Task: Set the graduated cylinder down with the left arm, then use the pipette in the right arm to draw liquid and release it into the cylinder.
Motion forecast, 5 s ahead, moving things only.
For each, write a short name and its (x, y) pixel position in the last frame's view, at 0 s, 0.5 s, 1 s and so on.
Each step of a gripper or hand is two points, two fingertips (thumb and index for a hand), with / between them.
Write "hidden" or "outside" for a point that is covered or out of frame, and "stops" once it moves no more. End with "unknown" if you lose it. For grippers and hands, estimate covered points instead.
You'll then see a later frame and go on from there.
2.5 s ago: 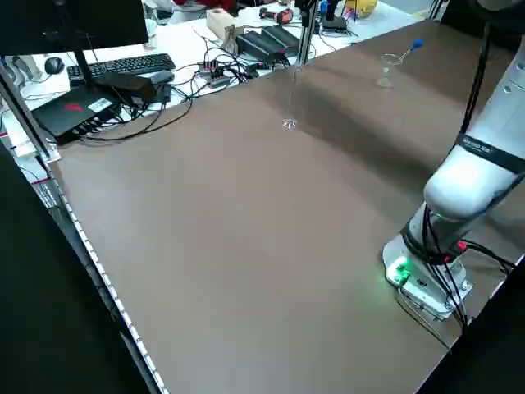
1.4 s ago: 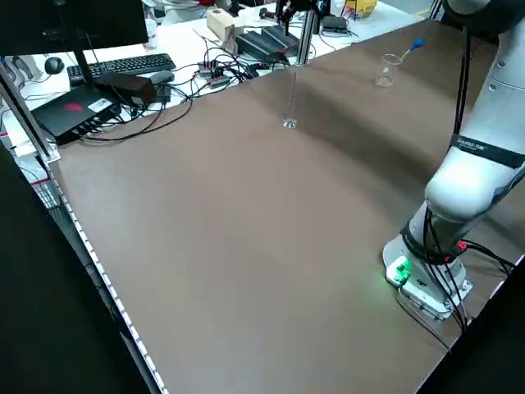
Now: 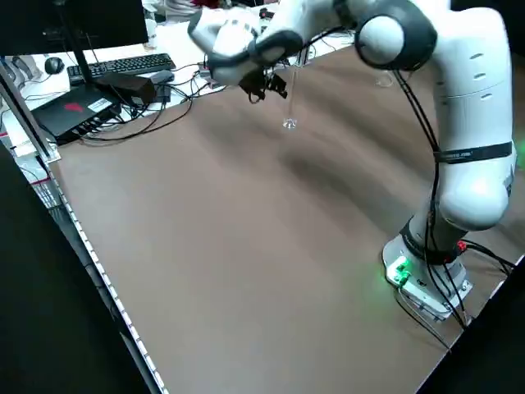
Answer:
clear glass graduated cylinder: (292, 98) (292, 98) (292, 98) (292, 98) (292, 98) (294, 95) (299, 89) (328, 77) hidden hidden hidden
left gripper: (267, 80)/(285, 97) (273, 86)/(292, 104) (279, 91)/(298, 110) (284, 95)/(301, 112) (288, 96)/(297, 103) (290, 93)/(298, 98) (296, 88)/(303, 93) (325, 76)/(333, 80) (346, 70)/(353, 75) (351, 72)/(361, 79) (340, 71)/(354, 82)

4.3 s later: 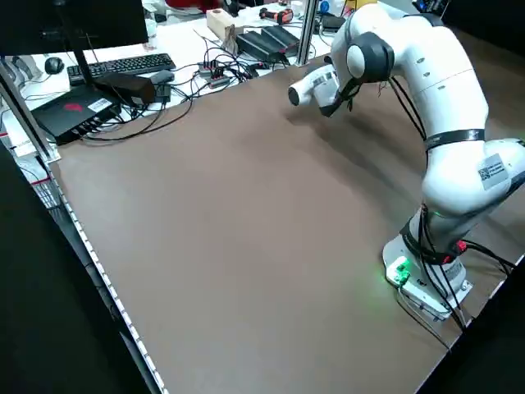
glass pipette with blue bulb: hidden hidden hidden hidden hidden (406, 49) (409, 46) (412, 42) (415, 38) (418, 34) (421, 30)
left gripper: (353, 71)/(360, 76) (349, 73)/(362, 82) (328, 68)/(343, 81) (306, 63)/(322, 78) (296, 49)/(318, 56) (288, 33)/(318, 28) (291, 26)/(322, 21) (297, 22)/(326, 20) (301, 18)/(328, 19) (302, 16)/(329, 16) (302, 14)/(330, 14)
right gripper: (415, 41)/(422, 45) (415, 41)/(422, 45) (415, 40)/(422, 44) (416, 39)/(422, 43) (417, 35)/(423, 39) (418, 31)/(424, 35) (421, 27)/(427, 31) (425, 22)/(431, 26) (429, 17)/(435, 21) (432, 12)/(438, 16) (435, 7)/(442, 11)

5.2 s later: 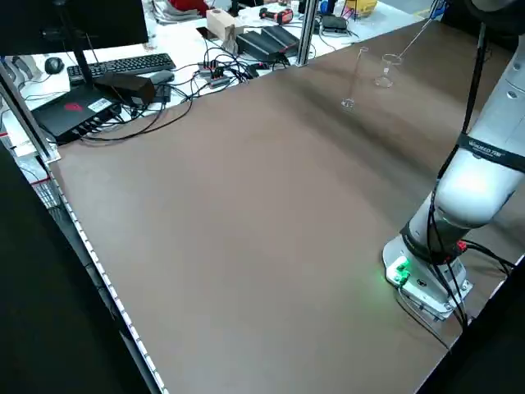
glass pipette with blue bulb: (422, 29) (421, 27) (419, 25) (417, 23) (416, 20) (415, 18) (413, 16) (412, 14) (409, 14) (404, 14) (398, 14)
left gripper: (303, 13)/(330, 13) (311, 14)/(338, 12) (319, 14)/(346, 11) (326, 15)/(353, 11) (323, 16)/(350, 12) (320, 17)/(346, 12) (318, 18)/(343, 14) (316, 21)/(341, 18) stops

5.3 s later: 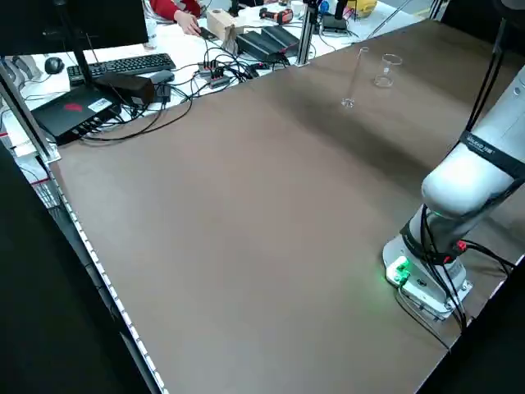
glass pipette with blue bulb: (394, 14) (394, 18) (394, 22) (394, 25) stops
left gripper: (313, 23)/(338, 19) (312, 23)/(338, 19) (312, 23)/(337, 19) (312, 23)/(337, 19) (310, 23)/(336, 19) (309, 23)/(336, 19) (309, 23)/(335, 19) (309, 23)/(335, 19) (308, 23)/(335, 19) (307, 23)/(333, 19) (301, 21)/(326, 17)
human hand: (199, 30)/(199, 35) (197, 27)/(196, 34) (195, 25)/(194, 32) (193, 23)/(192, 30) (192, 23)/(190, 31) (191, 23)/(189, 31) (192, 23)/(190, 31) (192, 24)/(191, 31) (191, 22)/(190, 29) (185, 16)/(184, 21) outside

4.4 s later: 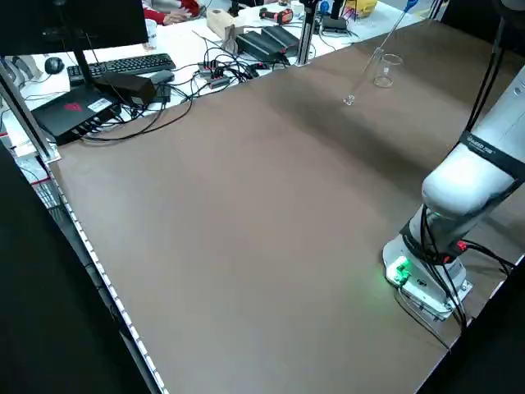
glass pipette with blue bulb: (395, 29) (394, 28) (392, 27) (391, 26) (389, 24) (388, 23) (388, 21) (390, 17) (396, 11) (400, 15) (404, 22)
left gripper: (308, 23)/(335, 19) (302, 21)/(328, 17) (298, 21)/(323, 16) (297, 21)/(322, 17) (295, 22)/(320, 17) stops

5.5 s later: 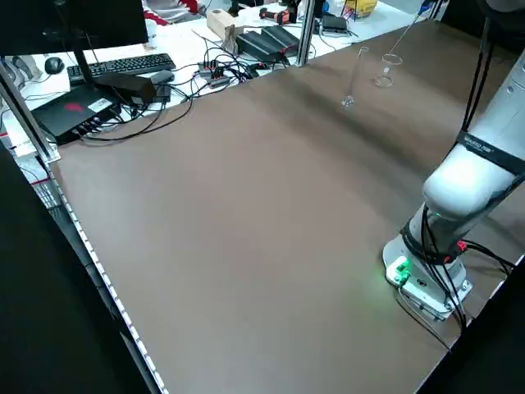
glass pipette with blue bulb: (409, 30) (409, 38) (408, 47) (405, 52) (402, 57) stops
right gripper: (422, 4)/(429, 8) (421, 15)/(428, 19) (420, 24)/(426, 28) (417, 28)/(425, 31) (415, 32)/(424, 34) outside outside outside outside outside outside

